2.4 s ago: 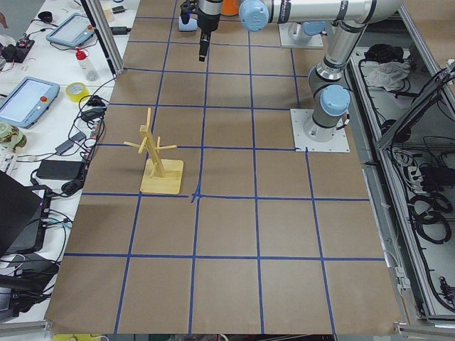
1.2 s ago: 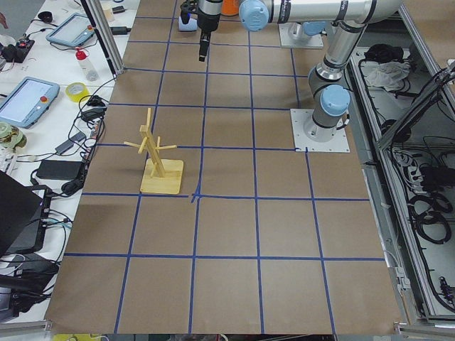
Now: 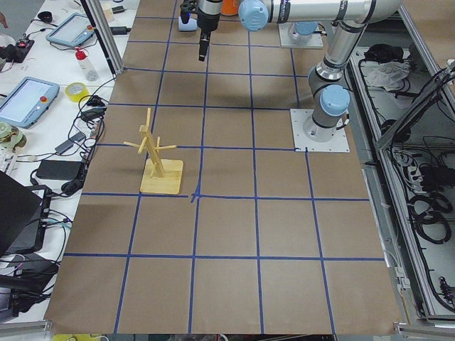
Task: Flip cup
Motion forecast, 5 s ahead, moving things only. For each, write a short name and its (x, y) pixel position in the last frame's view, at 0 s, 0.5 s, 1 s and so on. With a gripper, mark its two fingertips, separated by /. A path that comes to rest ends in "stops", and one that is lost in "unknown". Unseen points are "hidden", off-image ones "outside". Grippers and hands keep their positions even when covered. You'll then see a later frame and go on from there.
light blue cup: (188, 25) (188, 25) (187, 25) (186, 24) (188, 35) (193, 51) (197, 65) (199, 70) (202, 74) (203, 79) (203, 79)
left gripper: (185, 16)/(186, 9) (184, 24)/(185, 16) (183, 29)/(185, 20) (183, 29)/(184, 20) (185, 37)/(189, 32) (188, 50)/(197, 49) (190, 61)/(204, 64) (192, 65)/(207, 67) (195, 69)/(210, 70) (193, 66)/(211, 68) (192, 31)/(211, 32)

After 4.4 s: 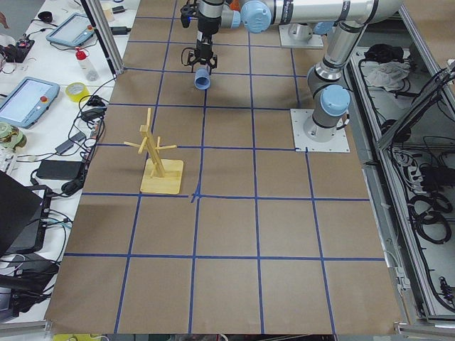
light blue cup: (203, 79) (203, 79) (203, 79) (203, 79) (203, 79) (203, 79) (203, 79) (203, 77) (203, 76) (194, 80) (183, 87)
left gripper: (193, 71)/(211, 72) (192, 35)/(211, 37) outside outside outside outside outside outside outside outside outside
right gripper: (203, 64)/(204, 60) (205, 68)/(206, 63) (203, 73)/(204, 68) (200, 80)/(201, 73) (197, 87)/(198, 78) (198, 86)/(199, 80) (199, 85)/(200, 81) (200, 83)/(200, 79) (200, 82)/(201, 78) (193, 84)/(194, 80) (182, 88)/(183, 84)

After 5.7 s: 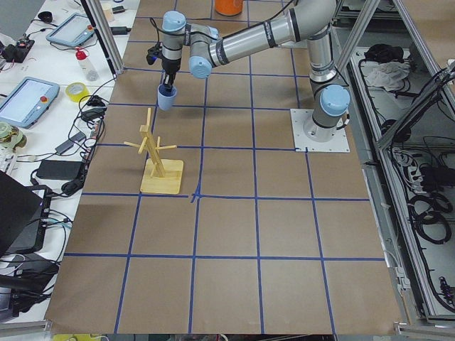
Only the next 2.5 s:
light blue cup: (166, 97) (165, 103) (164, 109) (164, 115) stops
right gripper: (167, 93)/(168, 90) (168, 98)/(168, 94) (168, 103)/(169, 99) (168, 108)/(170, 104) (186, 85)/(187, 80) (203, 59)/(204, 55)

